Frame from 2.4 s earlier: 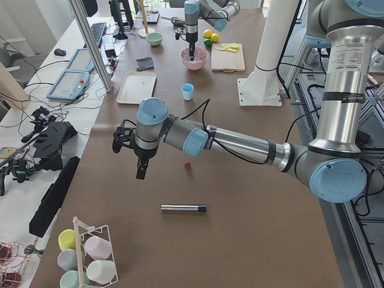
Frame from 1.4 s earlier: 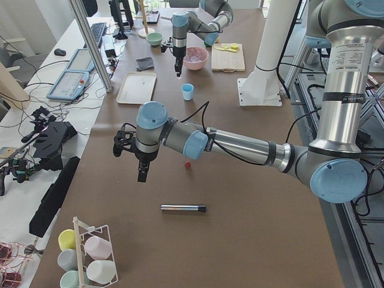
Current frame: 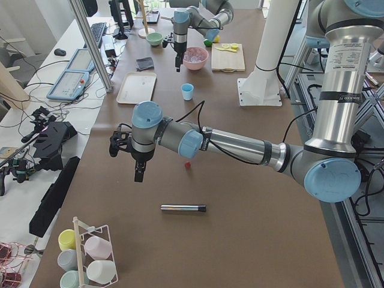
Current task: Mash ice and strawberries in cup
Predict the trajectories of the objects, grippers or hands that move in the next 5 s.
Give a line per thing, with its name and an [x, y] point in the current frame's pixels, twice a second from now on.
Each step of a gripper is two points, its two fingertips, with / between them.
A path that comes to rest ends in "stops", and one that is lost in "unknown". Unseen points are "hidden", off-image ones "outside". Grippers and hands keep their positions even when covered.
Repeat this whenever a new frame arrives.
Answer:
robot's left gripper: [139, 180]/[142, 159] [144, 175]/[148, 156] [154, 168]/[159, 151] [166, 165]/[170, 150] [177, 168]/[180, 154] [181, 171]/[184, 157] [182, 170]/[185, 158] [184, 167]/[184, 161] [184, 164]/[185, 161] [183, 166]/[185, 156] [185, 168]/[187, 157]
robot's right gripper: [178, 72]/[181, 65] [172, 40]/[171, 34] [170, 16]/[168, 11] [174, 6]/[171, 2] [176, 3]/outside [177, 2]/outside [177, 1]/outside outside outside outside outside

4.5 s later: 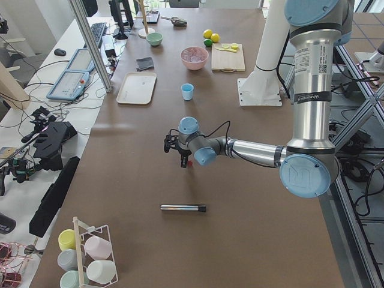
robot's left gripper: [183, 166]/[185, 156] [185, 168]/[186, 156] [188, 169]/[189, 158] [189, 166]/[189, 160] [185, 147]/[186, 143] [181, 115]/[182, 110] [185, 88]/[186, 84] [191, 83]/[192, 79] [187, 84]/[188, 80] [185, 85]/[186, 81] [184, 86]/[184, 82]

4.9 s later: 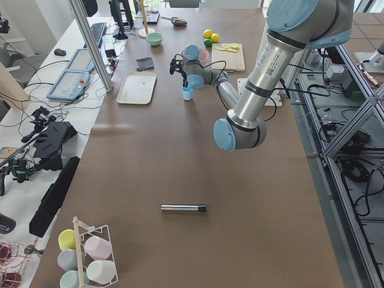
robot's left gripper: [184, 86]/[185, 82] [183, 88]/[184, 78] [185, 103]/[186, 90] [175, 134]/[176, 121] [160, 171]/[163, 156] [155, 208]/[160, 190] [161, 219]/[165, 201] [166, 220]/[169, 201] [167, 219]/[170, 200] [169, 218]/[173, 200] [172, 214]/[175, 203]

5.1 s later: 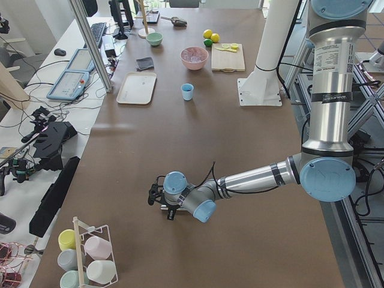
steel muddler with black tip: [183, 208] [180, 202] [172, 167] [160, 117] [153, 76] [161, 70] [170, 63] [176, 63] [177, 67] [179, 71] [175, 71]
robot's left gripper: [172, 212]/[175, 203] [169, 201]/[170, 195] [148, 156]/[151, 152] [136, 100]/[139, 96] [145, 75]/[147, 71] [153, 61]/[155, 57] [165, 52]/[169, 49] [170, 60]/[174, 57] [171, 69]/[174, 66] [173, 66]/[176, 63] [173, 71]/[177, 69]

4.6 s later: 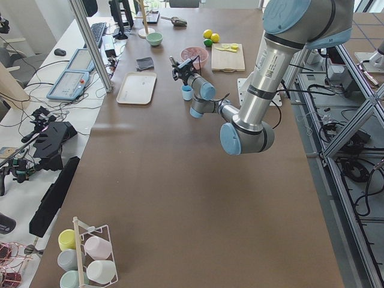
steel muddler with black tip: [179, 72] [174, 70] [168, 69] [163, 68] [166, 110] [170, 152] [173, 173] [176, 180] [177, 184] stops
robot's left gripper: [173, 65]/[176, 62] [174, 72]/[177, 69] [166, 58]/[169, 55] [158, 66]/[160, 62] [164, 113]/[164, 108] [166, 154]/[165, 149] [162, 180]/[162, 175] [162, 187]/[162, 182] [168, 187]/[169, 180] [165, 179]/[167, 162] [151, 159]/[155, 143]

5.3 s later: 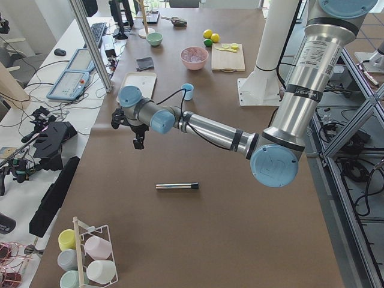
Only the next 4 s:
robot's left gripper: [143, 148]/[147, 132] [135, 140]/[139, 122] [138, 156]/[141, 137] [132, 177]/[135, 157] [128, 180]/[130, 159] [128, 181]/[130, 160] [130, 187]/[132, 166] stops

